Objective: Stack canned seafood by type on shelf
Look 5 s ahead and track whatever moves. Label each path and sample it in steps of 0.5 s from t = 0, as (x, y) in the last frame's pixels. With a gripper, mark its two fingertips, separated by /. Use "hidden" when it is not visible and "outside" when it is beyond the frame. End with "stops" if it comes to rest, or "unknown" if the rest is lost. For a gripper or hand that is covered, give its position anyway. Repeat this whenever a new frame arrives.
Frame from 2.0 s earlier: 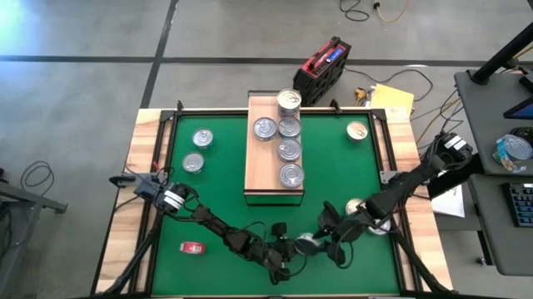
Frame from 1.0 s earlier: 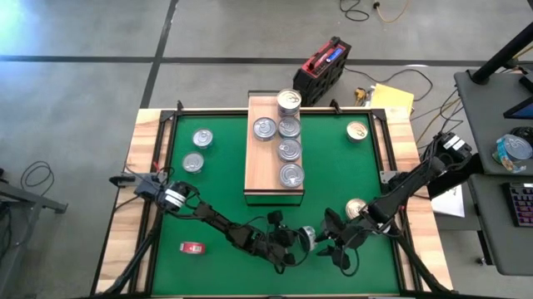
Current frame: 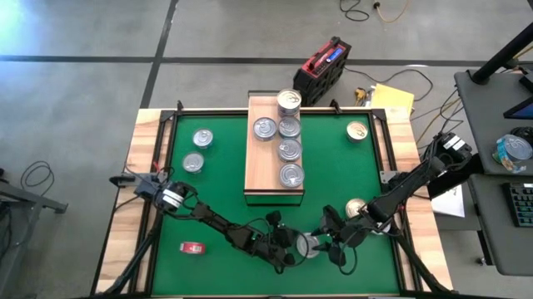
silver can with green label: (308, 245) (308, 245) (308, 245) (308, 245) (311, 241) (310, 241) (308, 244) (311, 223) (305, 216) (297, 214) (288, 212)
robot's left gripper: (295, 236)/(295, 236) (283, 245)/(283, 245) (295, 261)/(295, 261) (298, 257)/(298, 257) (301, 251)/(301, 251) (303, 244)/(303, 244) (304, 243)/(304, 243) (300, 232)/(300, 232) (301, 234)/(301, 234) (300, 236)/(300, 236) (300, 246)/(300, 246)
robot's right gripper: (312, 248)/(311, 236) (318, 238)/(320, 227) (318, 241)/(319, 232) (316, 242)/(318, 230) (316, 242)/(317, 230) (315, 246)/(316, 233) (312, 255)/(312, 242) (311, 257)/(311, 246) (320, 254)/(320, 244) (314, 228)/(315, 213) (300, 228)/(302, 209)

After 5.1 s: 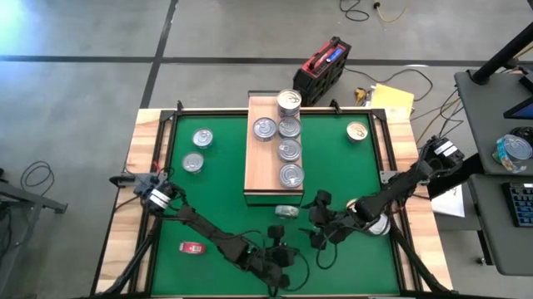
silver can with green label: (286, 212) (287, 212) (287, 213) (289, 216) (296, 228) (303, 233) (304, 204) (306, 175) (306, 158) stops
robot's left gripper: (299, 250)/(299, 250) (285, 247)/(285, 247) (280, 245)/(280, 245) (279, 244)/(279, 244) (277, 241)/(277, 241) (263, 229)/(263, 229) (244, 200)/(244, 200) (244, 193)/(244, 193) (260, 189)/(260, 189) (270, 143)/(270, 143) (272, 143)/(272, 145)
robot's right gripper: (298, 227)/(301, 208) (287, 224)/(290, 205) (287, 222)/(291, 205) (288, 217)/(290, 210) (293, 224)/(294, 216) (310, 240)/(310, 233) (315, 215)/(316, 209) (317, 168)/(319, 160) (312, 164)/(316, 158) (308, 166)/(309, 164) (308, 167)/(309, 164)

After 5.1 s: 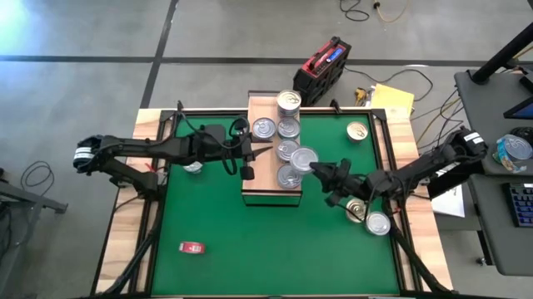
silver can with green label: (304, 160) (303, 151) (296, 151) (294, 147) (304, 134) (313, 120) (308, 128) (301, 141) (296, 150) stops
robot's left gripper: (272, 143)/(272, 146) (272, 143)/(272, 147) (271, 144)/(272, 148) (270, 145)/(271, 149) (270, 144)/(270, 148) (269, 142)/(269, 146) (266, 138)/(266, 142) stops
robot's right gripper: (307, 167)/(309, 164) (307, 155)/(310, 152) (297, 158)/(299, 155) (296, 155)/(297, 152) (302, 148)/(303, 147) (318, 126)/(323, 119) (318, 128)/(321, 121) (303, 150)/(304, 143) (302, 153)/(302, 150) stops

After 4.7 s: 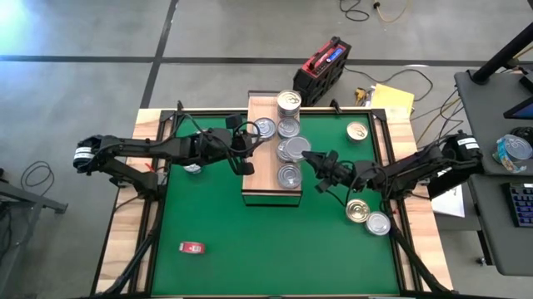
robot's right gripper: (301, 155)/(302, 153) (300, 155)/(300, 152) (299, 155)/(300, 153) (300, 154)/(300, 151) (299, 154)/(300, 151) (299, 154)/(300, 151) (297, 155)/(296, 150) (298, 151)/(297, 146) (298, 151)/(295, 145) stops

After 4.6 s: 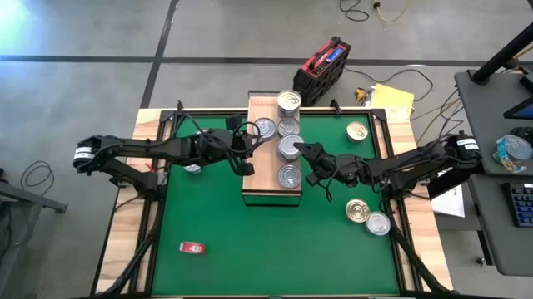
robot's left gripper: (262, 137)/(263, 140) (263, 136)/(263, 139) (263, 136)/(264, 139) (266, 142)/(266, 146) (282, 149)/(282, 149) (285, 148)/(285, 148) (282, 142)/(282, 142) (280, 138)/(280, 138) (283, 145)/(283, 145) stops

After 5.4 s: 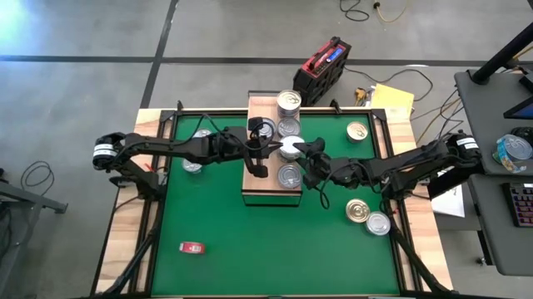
robot's left gripper: (282, 144)/(282, 144) (287, 152)/(287, 152) (287, 147)/(287, 147) (285, 145)/(285, 145) (284, 141)/(284, 141) (284, 141)/(284, 141) (280, 143)/(280, 143) (276, 144)/(276, 144) (270, 146)/(270, 146) (266, 158)/(266, 158) (255, 163)/(255, 163)
robot's right gripper: (294, 157)/(293, 145) (293, 158)/(293, 145) (293, 158)/(293, 145) (293, 158)/(293, 145) (294, 159)/(293, 145) (297, 157)/(297, 143) (311, 148)/(315, 136) (311, 149)/(316, 136) (312, 147)/(317, 136) (323, 138)/(333, 130) (325, 138)/(333, 132)

